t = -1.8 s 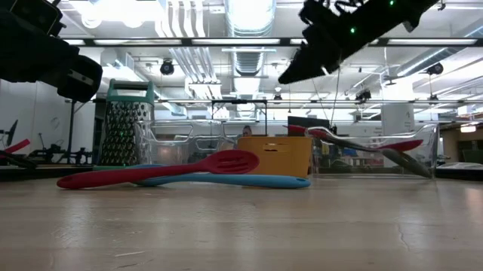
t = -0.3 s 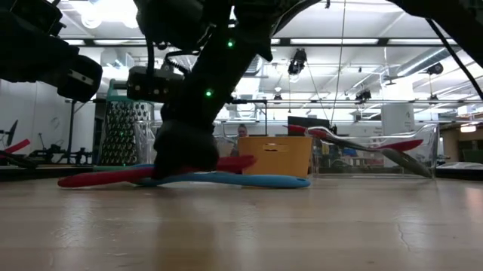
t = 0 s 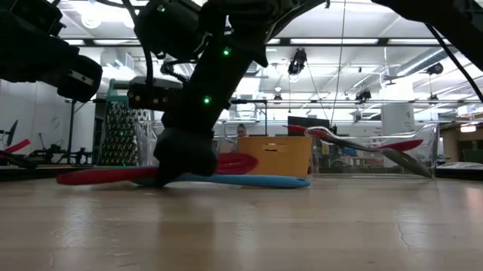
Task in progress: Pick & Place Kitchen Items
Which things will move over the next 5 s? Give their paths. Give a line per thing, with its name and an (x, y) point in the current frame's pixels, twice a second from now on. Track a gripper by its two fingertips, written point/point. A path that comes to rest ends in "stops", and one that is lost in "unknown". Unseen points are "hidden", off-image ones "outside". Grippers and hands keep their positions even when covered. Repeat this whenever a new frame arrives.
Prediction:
red slotted spoon: (158, 172) (161, 171) (158, 124) (210, 91) (266, 72) (321, 76) (338, 101) (356, 126) (367, 141) stops
robot's right gripper: (160, 183)/(163, 170) (167, 182)/(168, 178) (161, 136)/(162, 134) (192, 87)/(193, 85) (250, 75)/(251, 73) (310, 83)/(311, 81) (336, 112)/(338, 110) (346, 126)/(349, 123) (342, 129)/(348, 123) (297, 101)/(300, 101) (230, 40)/(233, 48)

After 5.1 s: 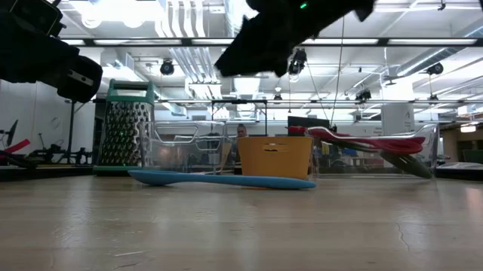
blue spoon: (221, 179) (221, 179) (221, 179) (218, 179) (219, 163) (245, 94) (314, 74) (350, 108) (355, 123) (359, 137) (359, 137)
robot's right gripper: (219, 62)/(224, 68) (193, 149)/(204, 144) (187, 172)/(197, 166) (197, 185)/(204, 180) (199, 183)/(200, 182) (227, 92)/(228, 91) (300, 75)/(301, 73) (333, 107)/(334, 105) (344, 133)/(345, 130) (338, 135)/(343, 129) (306, 104)/(313, 102)

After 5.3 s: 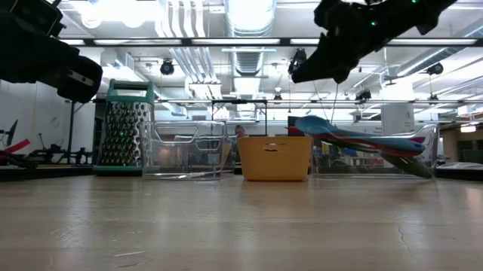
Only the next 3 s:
robot's left gripper: (76, 51)/(67, 46) (76, 51)/(67, 46) (107, 29)/(101, 26) (89, 21)/(83, 18) (85, 47)/(79, 44) stops
robot's right gripper: (290, 80)/(291, 82) (320, 50)/(320, 50) (365, 56)/(364, 57) (386, 46)/(385, 46) stops

